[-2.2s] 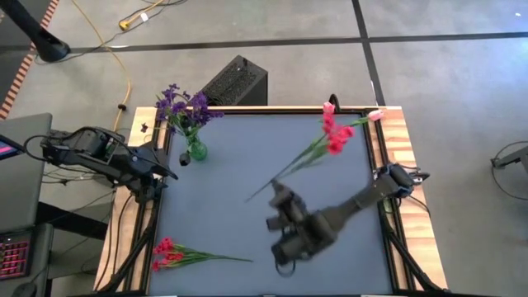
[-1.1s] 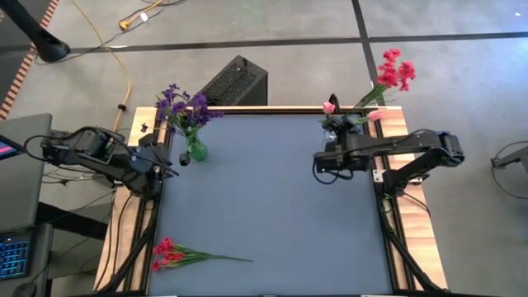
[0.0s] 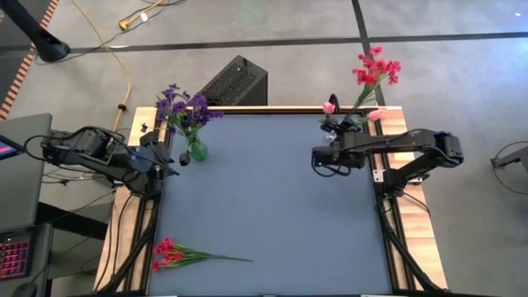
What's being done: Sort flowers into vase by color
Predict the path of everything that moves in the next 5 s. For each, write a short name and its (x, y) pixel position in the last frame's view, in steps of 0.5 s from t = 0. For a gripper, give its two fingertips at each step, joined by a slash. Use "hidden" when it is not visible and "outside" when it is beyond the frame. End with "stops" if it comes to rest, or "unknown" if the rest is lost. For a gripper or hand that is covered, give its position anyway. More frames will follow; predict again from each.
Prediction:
red flower stem: (370, 83) (366, 82) (356, 90) (352, 96) (347, 101) stops
robot's left gripper: (174, 163)/(175, 173) (174, 163)/(175, 173) (175, 163)/(176, 173) (175, 163)/(176, 173) (175, 163)/(176, 173) (175, 163)/(176, 173) (175, 165)/(175, 175) (178, 171)/(178, 181) (181, 196)/(179, 206) (176, 209)/(174, 218) (181, 209)/(180, 218)
robot's right gripper: (347, 116)/(347, 116) (344, 117)/(344, 117) (342, 124)/(342, 124) (338, 131)/(338, 131) (336, 134)/(334, 133) (335, 139)/(329, 137) (329, 153)/(322, 150) (306, 189)/(306, 181) (264, 239)/(264, 228) (217, 259)/(218, 246) (219, 257)/(221, 245)

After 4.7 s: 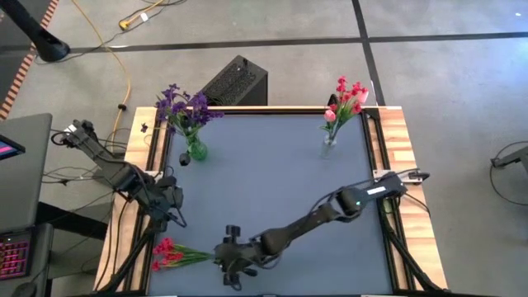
red flower stem: (184, 256) (182, 258) (183, 257) (184, 256) (192, 249) (228, 218) (267, 182) (254, 191) (236, 208) (222, 218) (219, 215)
robot's left gripper: (179, 209)/(177, 219) (183, 210)/(181, 219) (183, 210)/(181, 220) (183, 210)/(181, 220) (184, 210)/(181, 220) (193, 208)/(190, 218) (206, 219)/(201, 229) (215, 230)/(208, 240) (242, 218)/(238, 229) (251, 215)/(247, 226) (251, 216)/(250, 218)
robot's right gripper: (214, 262)/(215, 250) (219, 260)/(221, 248) (221, 261)/(223, 251) (218, 268)/(220, 258) (224, 259)/(224, 258) (259, 241)/(260, 240) (295, 208)/(295, 208) (285, 215)/(285, 214) (277, 206)/(277, 206) (255, 215)/(255, 214) (252, 214)/(251, 209)

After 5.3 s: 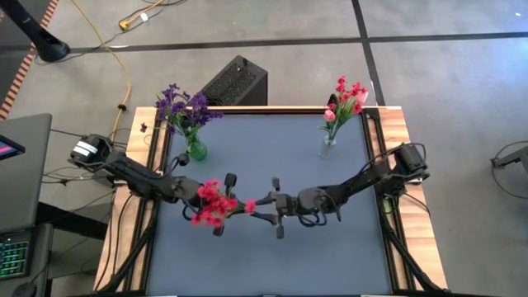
red flower stem: (344, 104) (345, 104) (345, 104) (346, 105) (346, 105) (346, 105) (346, 104) (347, 103) (353, 107) (363, 115) (365, 116)
red flower stem: (222, 206) (225, 204) (227, 201) (240, 185) (299, 158) (314, 134) (319, 130) (325, 126) (328, 122) (330, 118) (331, 115)
pink tulips: (340, 115) (340, 115) (340, 115) (340, 115) (340, 115) (340, 115) (341, 114) (342, 113) (348, 118) (358, 126) (358, 125)
robot's left gripper: (253, 212)/(253, 212) (254, 209)/(254, 210) (254, 207)/(253, 210) (250, 188)/(251, 201) (248, 188)/(249, 201) stops
robot's right gripper: (250, 214)/(250, 204) (246, 216)/(246, 204) (246, 206)/(246, 206) (256, 196)/(256, 195) (295, 168)/(296, 168) (313, 137)/(314, 137) (319, 132)/(319, 132) (325, 127)/(325, 126) (328, 129)/(328, 128) (331, 130)/(331, 130) (332, 129)/(333, 128)

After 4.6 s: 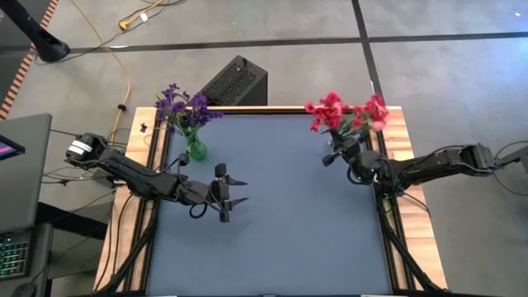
pink tulips: (360, 128) (357, 125) (354, 121) stops
robot's left gripper: (247, 185)/(249, 197) (247, 185)/(249, 197) (247, 185)/(249, 197) (247, 185)/(248, 197) (247, 185)/(248, 197) (247, 185)/(248, 197) (247, 186)/(248, 199) (234, 188)/(233, 199) (218, 177)/(218, 187) (217, 176)/(217, 185) (213, 184)/(213, 193)
robot's right gripper: (330, 130)/(331, 130) (332, 129)/(334, 128) (331, 129)/(334, 128) (326, 131)/(336, 124) (324, 135)/(333, 128) (324, 143)/(332, 134) (314, 168)/(318, 157) (296, 197)/(295, 185) (309, 187)/(308, 176) (318, 179)/(319, 169) (323, 178)/(323, 167)

